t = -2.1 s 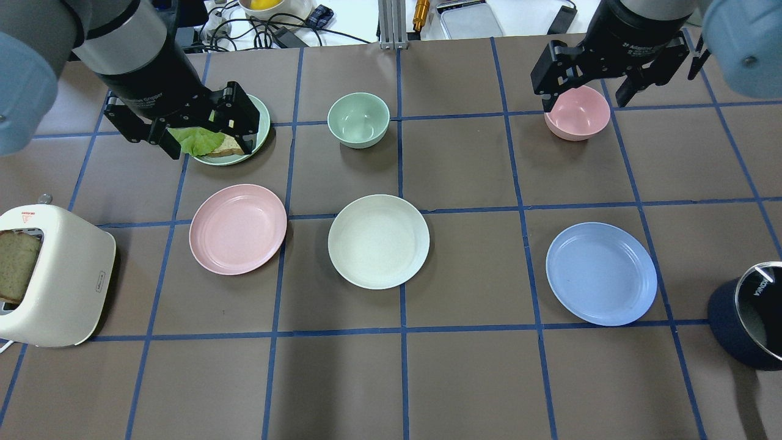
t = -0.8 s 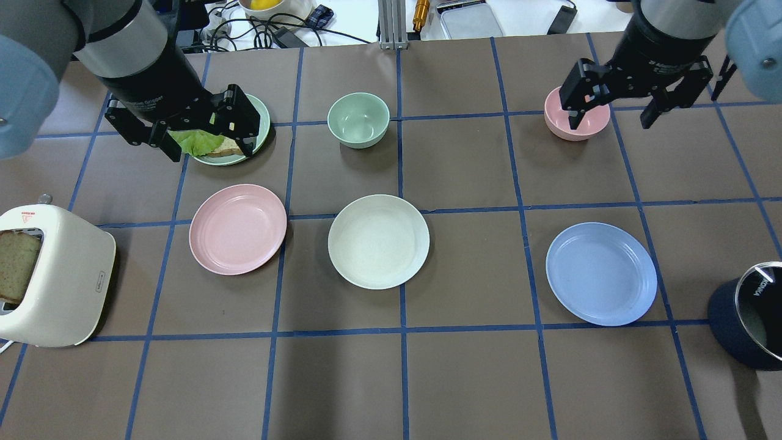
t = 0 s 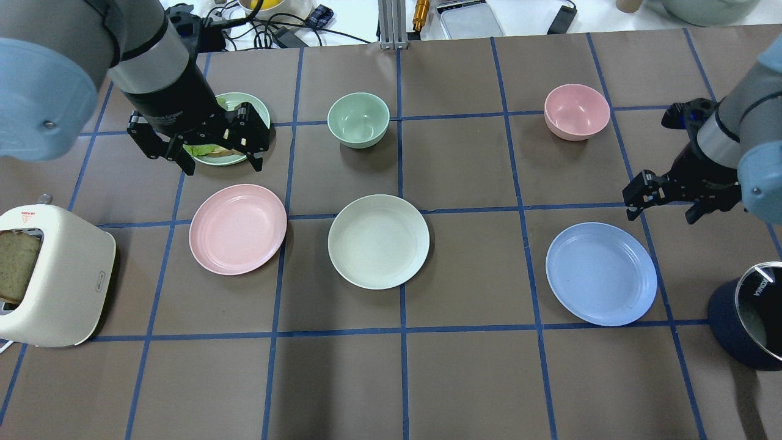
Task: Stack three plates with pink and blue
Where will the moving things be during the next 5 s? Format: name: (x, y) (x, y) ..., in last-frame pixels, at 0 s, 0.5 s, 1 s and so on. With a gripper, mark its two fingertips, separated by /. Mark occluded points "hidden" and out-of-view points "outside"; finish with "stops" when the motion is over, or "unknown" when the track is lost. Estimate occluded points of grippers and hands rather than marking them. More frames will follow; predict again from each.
pink plate: (238, 229) (238, 229) (238, 229) (237, 231) (246, 216) (276, 207) (319, 213) (362, 219) (372, 229) (378, 240) (378, 240)
blue plate: (601, 274) (601, 274) (601, 274) (601, 274) (601, 274) (605, 268) (613, 256) (620, 244) (610, 230) (603, 220) (569, 215)
robot's left gripper: (196, 170)/(258, 166) (239, 210)/(288, 209) (257, 233)/(296, 236) (276, 238)/(292, 240) (288, 222)/(290, 223) (335, 196)/(337, 196) (394, 207)/(396, 207) (410, 217)/(412, 217) (419, 228)/(421, 229) (406, 236)/(430, 240) (346, 194)/(398, 200)
robot's right gripper: (631, 215)/(685, 219) (629, 256)/(678, 259) (629, 266)/(673, 271) (637, 278)/(663, 282) (646, 283)/(658, 285) (650, 277)/(653, 278) (663, 261)/(666, 261) (674, 246)/(677, 246) (661, 229)/(664, 229) (660, 218)/(662, 219) (627, 214)/(629, 215)

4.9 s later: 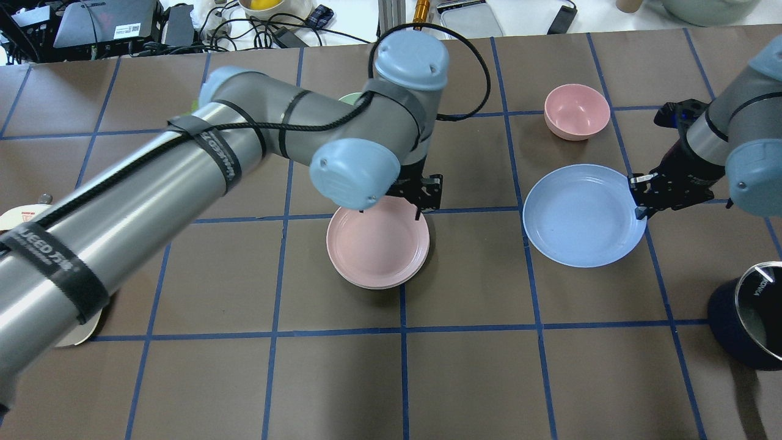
blue plate: (584, 215) (519, 213) (438, 215) (401, 218) (388, 221) (380, 218) (374, 218) (376, 233) stops
robot's left gripper: (366, 210)/(415, 216) (275, 145)/(335, 145) (216, 140)/(283, 135) (196, 150)/(265, 144) (195, 145)/(263, 139) (196, 144)/(264, 138) (195, 144)/(264, 138) (195, 143)/(263, 137) (195, 142)/(263, 136) (197, 141)/(264, 135) (207, 132)/(272, 125)
robot's right gripper: (640, 216)/(643, 216) (574, 217)/(576, 217) (484, 222)/(487, 223) (446, 228)/(449, 228) (436, 232)/(438, 233) (429, 231)/(431, 232) (421, 230)/(423, 231) (422, 230)/(431, 234) (438, 185)/(481, 198) (500, 136)/(553, 138) (532, 128)/(593, 125)

